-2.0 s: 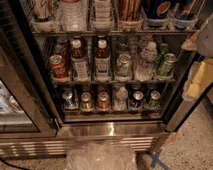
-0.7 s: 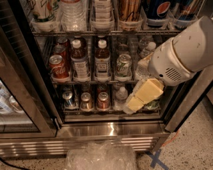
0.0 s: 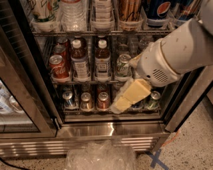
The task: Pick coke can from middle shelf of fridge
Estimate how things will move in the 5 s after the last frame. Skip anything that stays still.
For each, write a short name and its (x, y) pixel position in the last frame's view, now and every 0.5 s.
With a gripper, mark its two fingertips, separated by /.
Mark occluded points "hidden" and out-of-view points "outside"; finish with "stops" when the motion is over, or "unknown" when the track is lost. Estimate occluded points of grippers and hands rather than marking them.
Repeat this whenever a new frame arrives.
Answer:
robot gripper with yellow fingers: (114, 110)/(130, 62) (73, 112)/(103, 72) (40, 109)/(83, 74) (26, 103)/(74, 74) (24, 103)/(72, 76) (12, 109)/(61, 91) (0, 116)/(51, 106) (1, 115)/(54, 113) (5, 107)/(65, 111) (6, 103)/(65, 107) (16, 90)/(71, 95)

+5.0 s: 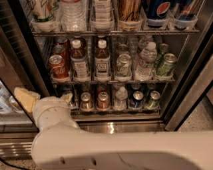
robot gripper with yellow fingers: (16, 90)/(71, 95) (21, 85)/(73, 90) (25, 81)/(74, 86) (31, 77)/(74, 83) (38, 76)/(72, 81) (39, 77)/(73, 81) (39, 77)/(73, 78) (41, 74)/(74, 73) (40, 72)/(77, 70) (50, 70)/(77, 69) (45, 70)/(76, 69)

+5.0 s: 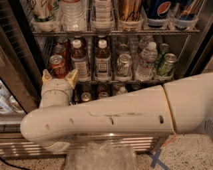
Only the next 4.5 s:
red Coca-Cola can: (59, 67) (59, 67) (59, 67) (59, 67) (59, 67) (59, 67) (59, 67) (60, 65) (60, 62) (56, 60)
robot gripper with yellow fingers: (45, 70)/(76, 69) (44, 71)/(74, 69) (45, 70)/(73, 69) (47, 67)/(72, 66) (48, 65)/(70, 64) (48, 64)/(69, 64) (49, 65)/(69, 64) (50, 62)/(70, 62) (49, 59)/(70, 59) (42, 56)/(66, 57)

